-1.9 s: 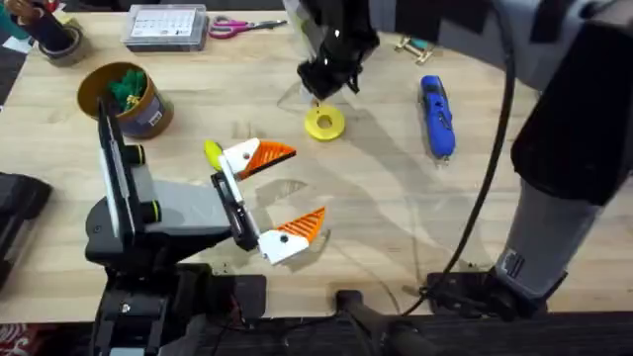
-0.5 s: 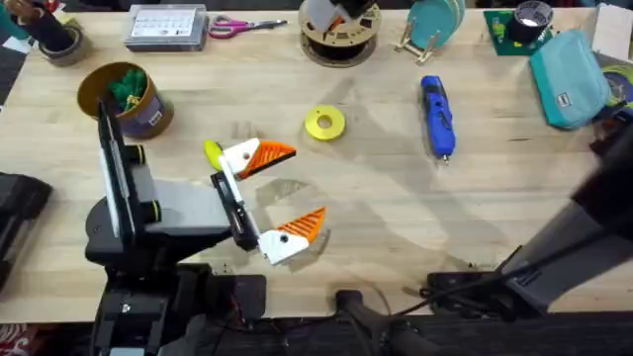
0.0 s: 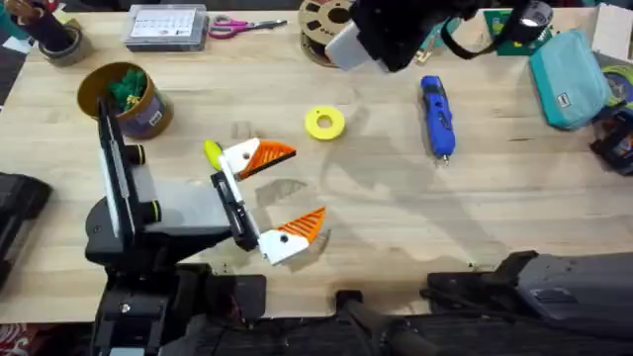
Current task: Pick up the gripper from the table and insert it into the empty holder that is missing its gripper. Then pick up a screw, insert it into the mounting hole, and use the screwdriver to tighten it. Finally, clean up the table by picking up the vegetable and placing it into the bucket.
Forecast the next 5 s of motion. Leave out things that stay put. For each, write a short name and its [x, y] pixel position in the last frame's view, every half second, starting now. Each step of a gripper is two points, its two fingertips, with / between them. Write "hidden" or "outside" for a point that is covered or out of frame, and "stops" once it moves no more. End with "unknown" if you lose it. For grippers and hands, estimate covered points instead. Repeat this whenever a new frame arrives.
right gripper: [331, 56]/[334, 53] [307, 87]/[310, 84] [271, 107]/[273, 104] [247, 130]/[249, 127] [243, 141]/[245, 138] [244, 150]/[246, 147] stops

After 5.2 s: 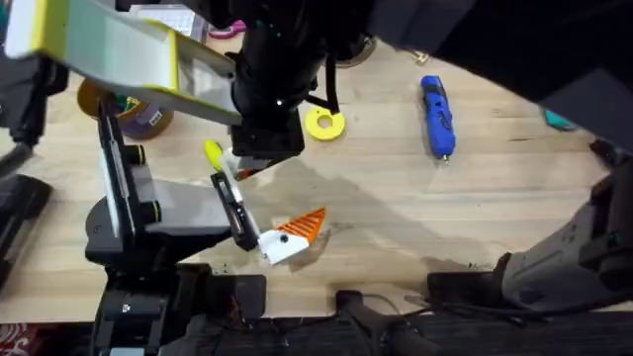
right gripper: [244, 153]/[246, 150] [245, 154]/[246, 151] [245, 156]/[246, 153] [245, 156]/[246, 153] [245, 156]/[246, 153] [247, 180]/[244, 126] [255, 166]/[251, 95] [306, 154]/[302, 86] [345, 155]/[337, 91] [353, 169]/[340, 110] [358, 176]/[346, 123]

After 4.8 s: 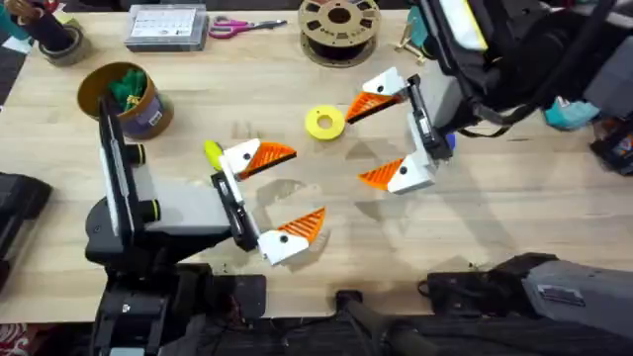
small black screw: [246, 155] [253, 170] [258, 182] stops
blue electric screwdriver: [437, 118] [437, 118] [437, 118] [437, 118] [437, 118] [437, 118] [437, 118] [437, 118] [437, 118] [436, 117] [431, 94]
left gripper: [296, 153]/[325, 207] [303, 166]/[317, 191] [309, 176]/[310, 179] stops
right gripper: [358, 176]/[346, 123] [358, 176]/[346, 123] [363, 166]/[355, 114] [390, 114]/[402, 71] [435, 72]/[467, 39] [436, 77]/[483, 61] [418, 96]/[465, 90] [410, 108]/[454, 105] [412, 111]/[448, 108] [420, 112]/[445, 109] [420, 112]/[444, 110]

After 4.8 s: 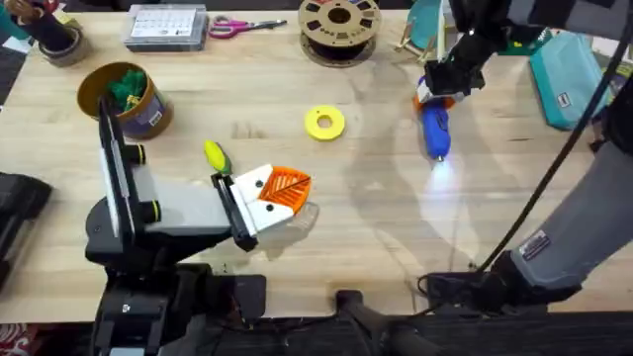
blue electric screwdriver: [433, 117] [428, 59] [422, 2] [373, 3] [323, 5] [274, 10] [222, 31] [200, 42] [197, 54] [195, 65] [195, 75]
right gripper: [420, 112]/[444, 110] outside outside outside outside outside outside [146, 0]/[180, 0] [140, 12]/[175, 0] [155, 43]/[185, 0] [175, 79]/[190, 22]

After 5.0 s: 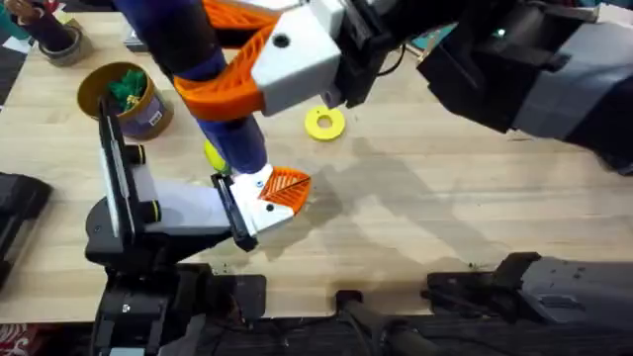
blue electric screwdriver: [195, 75] [192, 81] [192, 86] [196, 93] [199, 98] [203, 102] [203, 103] [202, 102] [202, 102] [203, 102] [208, 102]
right gripper: [175, 79]/[190, 22] [179, 96]/[191, 35] [183, 111]/[193, 46] [190, 119]/[197, 52] [193, 123]/[200, 56] [196, 127]/[203, 60] [196, 128]/[203, 61] [195, 126]/[202, 60] [195, 125]/[202, 60] [195, 125]/[203, 61] [199, 124]/[208, 62]

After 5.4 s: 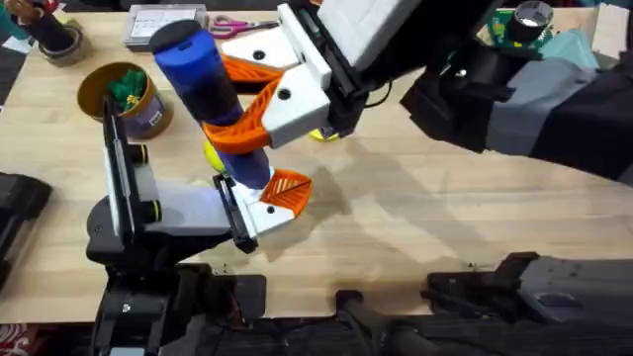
small black screw: hidden hidden [260, 186] [260, 186] [260, 186] [260, 186] [260, 186] [245, 167] [230, 148] [209, 130] [167, 117]
blue electric screwdriver: [212, 102] [212, 102] [205, 91] [202, 22] [310, 18] [367, 51] [412, 93] stops
left gripper: [311, 178]/[312, 181] [311, 178]/[312, 181] [311, 179]/[312, 182] [312, 179]/[313, 182] [312, 179]/[313, 182] [312, 179]/[313, 182] [312, 179]/[313, 182] [297, 157]/[312, 176] [282, 136]/[312, 169] [262, 117]/[306, 158] [223, 107]/[280, 126]
right gripper: [203, 124]/[212, 62] [203, 124]/[212, 62] [194, 107]/[204, 49] outside outside outside [393, 104]/[397, 79] [399, 71]/[410, 51] [405, 38]/[423, 23] [413, 23]/[440, 9] [423, 80]/[474, 53]

